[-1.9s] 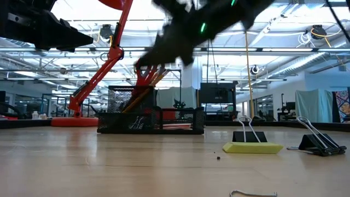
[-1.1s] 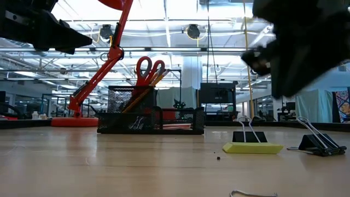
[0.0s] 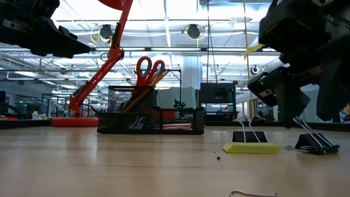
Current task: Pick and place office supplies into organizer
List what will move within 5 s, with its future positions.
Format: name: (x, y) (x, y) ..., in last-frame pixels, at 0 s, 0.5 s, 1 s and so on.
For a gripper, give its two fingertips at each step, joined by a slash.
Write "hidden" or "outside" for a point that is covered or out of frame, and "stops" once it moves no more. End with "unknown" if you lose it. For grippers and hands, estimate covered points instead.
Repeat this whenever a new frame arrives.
black binder clip: (314, 142) (315, 142) (306, 140) (269, 88) (189, 40) (151, 84) (141, 94) (139, 97) (135, 102) (129, 111) (127, 119)
robot's right gripper: (322, 113)/(288, 121) (323, 141)/(299, 144) (305, 135)/(301, 136) (266, 67)/(266, 67) (188, 32)/(188, 32) (144, 76)/(144, 76) (130, 90)/(130, 90) (136, 89)/(136, 89) (133, 96)/(133, 96) (130, 105)/(130, 105) (132, 115)/(132, 115)

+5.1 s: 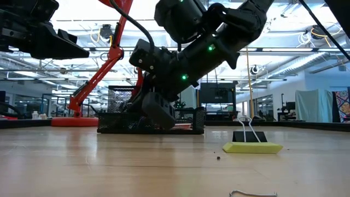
black binder clip: (249, 135) (249, 135) (249, 135) (249, 135) (249, 135) (249, 135) (247, 135) (244, 136) (243, 136) (245, 136) (232, 125)
robot's right gripper: (131, 115)/(132, 114) (132, 96)/(134, 91) outside (247, 41)/(244, 42) (254, 84)/(235, 94) (252, 125)/(234, 130) (257, 134)/(243, 137) (245, 127)/(244, 128) (256, 126)/(244, 130) (247, 115)/(230, 124) (244, 118)/(229, 126)

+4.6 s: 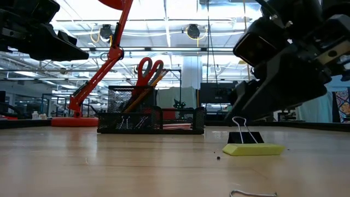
black binder clip: (245, 136) (229, 122) (214, 109) (198, 95) (139, 88) (135, 105) (139, 106) (136, 117) (135, 121) stops
robot's right gripper: (243, 112)/(227, 121) (242, 115)/(227, 123) (237, 126)/(232, 128) (199, 83)/(199, 83) (132, 77)/(132, 77) (127, 95)/(127, 95) (135, 102)/(135, 102) (135, 107)/(136, 105) (138, 65)/(140, 63) (225, 24)/(210, 36) (268, 106)/(233, 109)

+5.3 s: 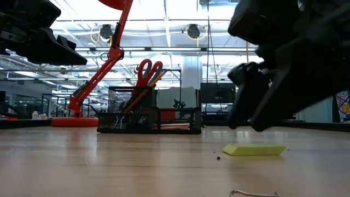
black binder clip: (120, 123) (120, 123) (120, 123) (120, 123) (120, 123) (120, 123) (120, 123) (108, 123) stops
black binder clip: (135, 121) (135, 121) (135, 121) (135, 121) (135, 121) (135, 121) (135, 121) (124, 121) stops
yellow eraser: (254, 149) (254, 149) (254, 149) (254, 149) (237, 140) (196, 117) (155, 94) (122, 85) (125, 96) (128, 104) (126, 108)
black mesh desk organizer: (148, 113) (148, 113) (148, 113) (148, 113) (148, 113) (148, 113) (148, 113) (139, 113) stops
red-handled scissors: (144, 85) (144, 85) (144, 85) (144, 85) (144, 85) (143, 86) (142, 86) (135, 87) (136, 88) hidden hidden
robot's right gripper: (254, 120)/(230, 122) (252, 114)/(233, 116) (262, 157)/(239, 149) (261, 161)/(245, 155) (238, 138)/(231, 137) (169, 62)/(168, 64) (141, 55)/(142, 57) (114, 81)/(116, 81) (119, 96)/(122, 94) (125, 99)/(128, 96) (124, 110)/(127, 106)

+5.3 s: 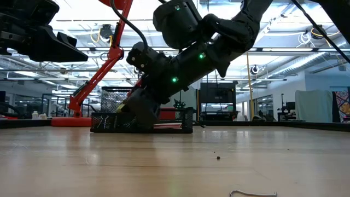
yellow eraser: (126, 109) (127, 113) (128, 117) stops
robot's left gripper: (87, 58)/(85, 57) (87, 58)/(85, 57) (87, 58)/(85, 57) (95, 34)/(94, 33) (92, 16)/(91, 16) outside outside outside (74, 18)/(74, 18) (68, 29)/(68, 29) (68, 17)/(68, 17)
robot's right gripper: (122, 112)/(126, 108) (120, 104)/(126, 97) (134, 10)/(136, 11) (187, 35)/(187, 35) (218, 50)/(218, 50) (246, 45)/(246, 45) (249, 25)/(249, 25) (255, 41)/(255, 41) (256, 43)/(256, 43) (259, 44)/(259, 44) (263, 34)/(263, 34)

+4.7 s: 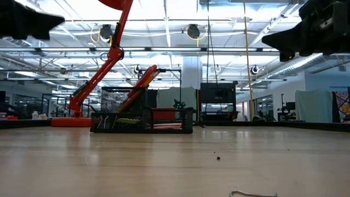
robot's left gripper: (64, 21)/(64, 21) (75, 30)/(75, 30) (82, 47)/(82, 47) stops
robot's right gripper: (263, 39)/(263, 39) (262, 38)/(262, 38) (260, 48)/(260, 48) stops

